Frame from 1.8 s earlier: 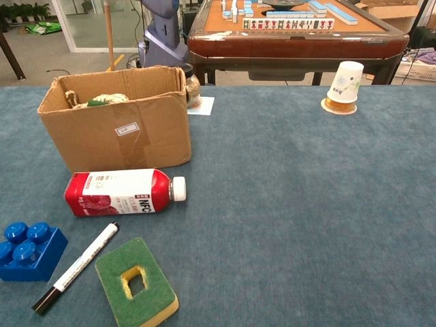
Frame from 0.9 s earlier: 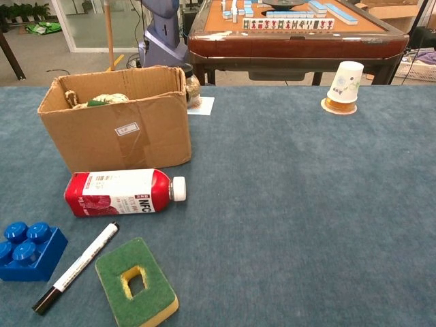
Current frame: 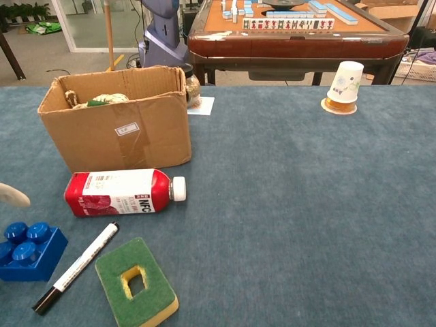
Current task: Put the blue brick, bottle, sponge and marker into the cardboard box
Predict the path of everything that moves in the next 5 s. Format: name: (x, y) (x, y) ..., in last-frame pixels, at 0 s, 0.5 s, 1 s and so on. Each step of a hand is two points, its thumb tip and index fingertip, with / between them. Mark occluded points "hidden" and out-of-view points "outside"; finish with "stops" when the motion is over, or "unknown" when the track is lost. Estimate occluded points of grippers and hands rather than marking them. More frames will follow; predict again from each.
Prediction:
blue toy brick: (29, 252) (29, 252) (29, 252) (28, 254) (19, 238) (7, 160) (29, 90) (63, 83) (68, 92) stops
five-fingered robot hand: (0, 272)/(29, 204) (0, 276)/(34, 206) (0, 283)/(43, 215) (5, 281)/(41, 225) (2, 264)/(27, 210) outside (38, 93)/(40, 41) (49, 98)/(52, 37) (44, 123)/(54, 46) (15, 169)/(46, 78) (13, 199)/(44, 130)

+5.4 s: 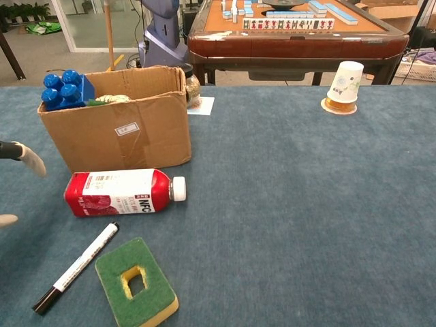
red juice bottle: (123, 193) (123, 193) (123, 193) (123, 193) (123, 193) (123, 193) (123, 194) (119, 186) (94, 163) (76, 117) (77, 69)
five-fingered robot hand: (16, 219)/(44, 174) (38, 213)/(59, 174) (48, 212)/(69, 171) (60, 212)/(80, 171) (75, 210)/(94, 169) (83, 211)/(102, 169) (90, 211)/(104, 174) (89, 204)/(101, 167) (59, 184)/(73, 142) (39, 139)/(51, 94) (42, 89)/(49, 46)

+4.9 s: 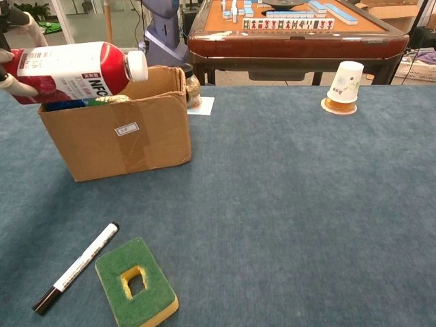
red juice bottle: (73, 72) (95, 55) (123, 53) (132, 65) (138, 76) stops
five-fingered robot hand: (36, 93)/(44, 49) (65, 72)/(69, 31) (93, 69)/(98, 29) (101, 76)/(108, 37) (101, 78)/(112, 31) (86, 85)/(102, 41) (59, 105)/(85, 60) (26, 174)/(79, 120) (1, 269)/(88, 200) (11, 320)/(109, 246) (29, 321)/(125, 255)

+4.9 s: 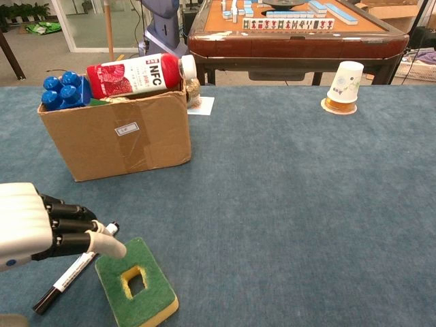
green and yellow sponge: (136, 285) (136, 285) (136, 285) (136, 285) (136, 285) (136, 285) (136, 285) (128, 287) (114, 291) (103, 285) (88, 217)
five-fingered robot hand: (27, 322)/(124, 254) (37, 320)/(129, 258) (43, 324)/(125, 276) (53, 326)/(127, 287) (60, 323)/(122, 286) (67, 317)/(125, 281) (69, 322)/(127, 286) (81, 313)/(116, 291) (78, 310)/(102, 293) (68, 301)/(88, 286) (54, 236)/(69, 219)

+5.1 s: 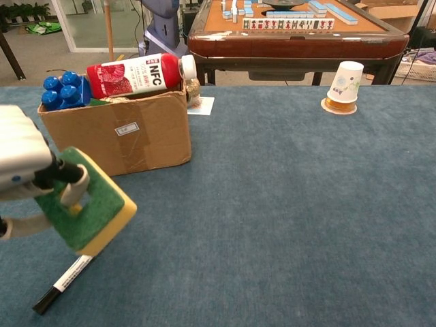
green and yellow sponge: (85, 201) (77, 93) (93, 53) (97, 42) (101, 62) (103, 64) (95, 63) stops
five-fingered robot hand: (50, 220)/(65, 203) (52, 112)/(61, 94) (76, 71)/(82, 55) (84, 58)/(89, 43) (87, 76)/(93, 62) (86, 81)/(96, 64) (63, 76)/(81, 56) (37, 90)/(58, 65) (17, 163)/(29, 131) (16, 234)/(10, 203) (38, 279)/(20, 249)

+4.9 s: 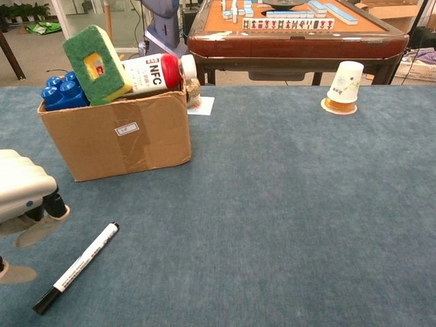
white marker with black cap: (76, 268) (76, 268) (76, 268) (76, 268) (76, 263) (75, 255) stops
five-fingered robot hand: (35, 275)/(18, 245) (46, 295)/(31, 266) (52, 305)/(40, 278) (53, 310)/(40, 283) (45, 298)/(32, 271) (38, 276)/(27, 252) (43, 279)/(51, 246) (58, 278)/(84, 238) (74, 263)/(88, 235) (79, 259)/(89, 240) (80, 260)/(88, 244)

